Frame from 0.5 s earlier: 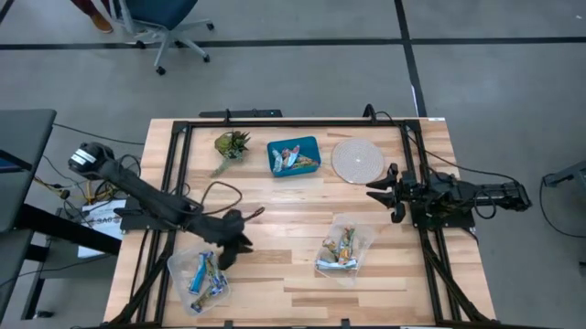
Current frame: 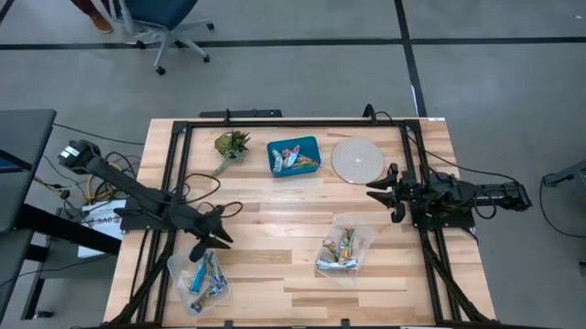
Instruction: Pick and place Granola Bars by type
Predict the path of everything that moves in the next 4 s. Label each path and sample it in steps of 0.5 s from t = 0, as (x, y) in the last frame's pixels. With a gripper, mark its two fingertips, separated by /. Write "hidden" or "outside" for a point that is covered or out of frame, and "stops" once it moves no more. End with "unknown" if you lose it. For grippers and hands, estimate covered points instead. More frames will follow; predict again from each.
robot's left gripper: (233, 243)/(231, 249) (233, 232)/(231, 238) (230, 233)/(227, 238) (226, 220)/(223, 226) (228, 201)/(226, 207) stops

